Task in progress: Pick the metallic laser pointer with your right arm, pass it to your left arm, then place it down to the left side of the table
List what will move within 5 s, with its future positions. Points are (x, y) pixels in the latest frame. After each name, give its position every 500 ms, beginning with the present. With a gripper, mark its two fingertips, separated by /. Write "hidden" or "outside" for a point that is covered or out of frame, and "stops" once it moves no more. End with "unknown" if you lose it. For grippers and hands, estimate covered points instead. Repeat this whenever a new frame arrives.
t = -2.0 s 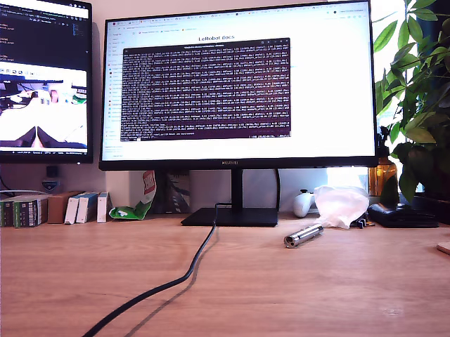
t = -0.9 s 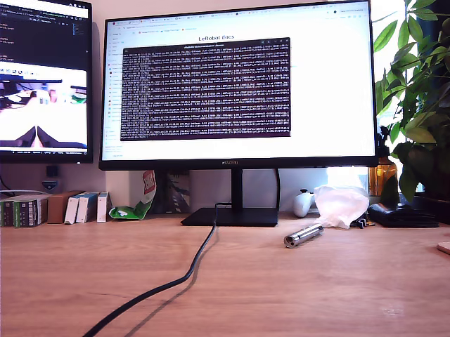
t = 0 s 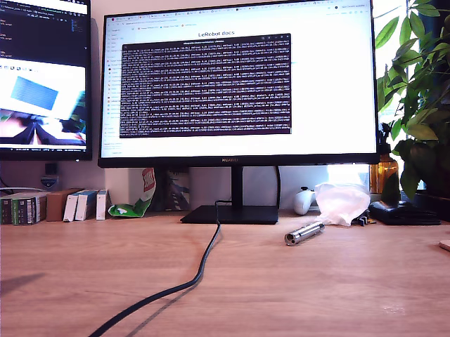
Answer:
left gripper: outside outside (22, 34)/(21, 31) (22, 38)/(20, 35) (20, 46)/(19, 43) (20, 47)/(19, 44) (20, 48)/(18, 45) (19, 50)/(18, 47) (19, 50)/(18, 47) (18, 51)/(16, 48) (16, 52)/(14, 50)
right gripper: outside outside (304, 114)/(309, 118) (299, 145)/(306, 150) (289, 195)/(303, 204) (297, 224)/(325, 240) (291, 222)/(317, 237) (285, 220)/(309, 234) (289, 224)/(310, 237) (295, 224)/(313, 236) (296, 228)/(311, 240)

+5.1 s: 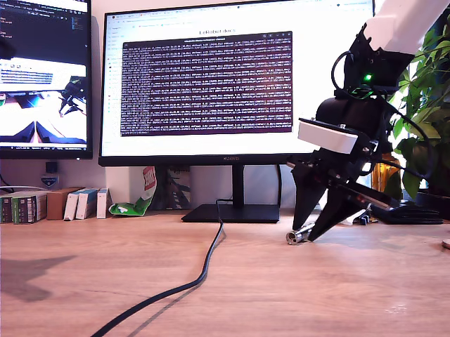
metallic laser pointer: (305, 233) (307, 233) (254, 183) (188, 68) (155, 1) hidden hidden (130, 0) (110, 0) (107, 0) (105, 0)
left gripper: (15, 53)/(14, 50) (15, 53)/(13, 51) (28, 37)/(28, 31) (49, 13)/(53, 3) outside outside outside outside outside outside outside
right gripper: (295, 230)/(310, 241) (294, 232)/(303, 240) (244, 177)/(249, 182) (204, 102)/(208, 105) outside outside outside outside (227, 14)/(231, 18) (281, 40)/(284, 43) (353, 27)/(357, 29)

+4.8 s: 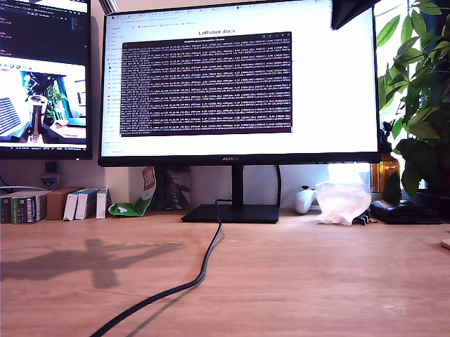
metallic laser pointer: (106, 0) (103, 1) (83, 30) (52, 75) (42, 125) (44, 178) (31, 234) (43, 251) (46, 253) stops
left gripper: outside outside outside (67, 104)/(62, 103) (64, 137)/(53, 137) (58, 188)/(40, 191) (44, 245)/(28, 253) (49, 241)/(29, 251) (65, 190)/(57, 192) (70, 131)/(65, 131) (72, 86)/(67, 87)
right gripper: (333, 27)/(336, 29) (389, 26)/(393, 28) outside outside outside outside outside outside outside outside outside

